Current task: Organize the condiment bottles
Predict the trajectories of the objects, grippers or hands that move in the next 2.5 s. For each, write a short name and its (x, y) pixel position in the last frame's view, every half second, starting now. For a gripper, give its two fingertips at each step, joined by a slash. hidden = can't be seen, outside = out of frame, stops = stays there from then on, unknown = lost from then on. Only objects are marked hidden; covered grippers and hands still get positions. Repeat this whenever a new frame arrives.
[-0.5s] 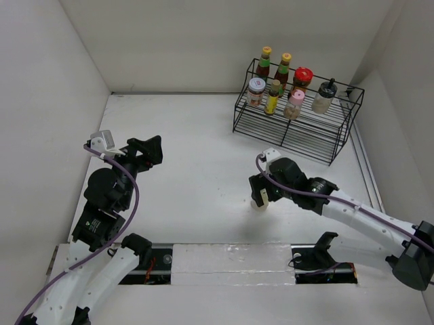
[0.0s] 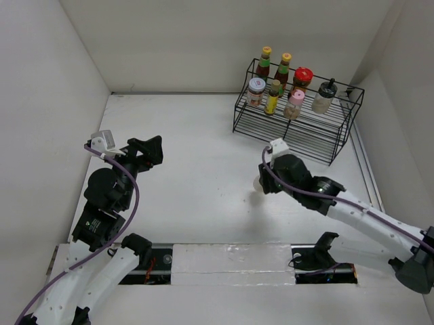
clear shaker bottle with pale yellow cap: (262, 180) (319, 115) (314, 114) stops
robot's left gripper: (137, 142)/(159, 136) (137, 142)/(158, 136) (137, 142)/(159, 136) (140, 142)/(166, 136) (145, 142)/(170, 136) (143, 141)/(169, 136)
robot's right gripper: (261, 178)/(273, 173) (317, 114)/(331, 116) (313, 112)/(327, 113) (313, 104)/(338, 106) (237, 162)/(251, 144) (223, 196)/(235, 177)

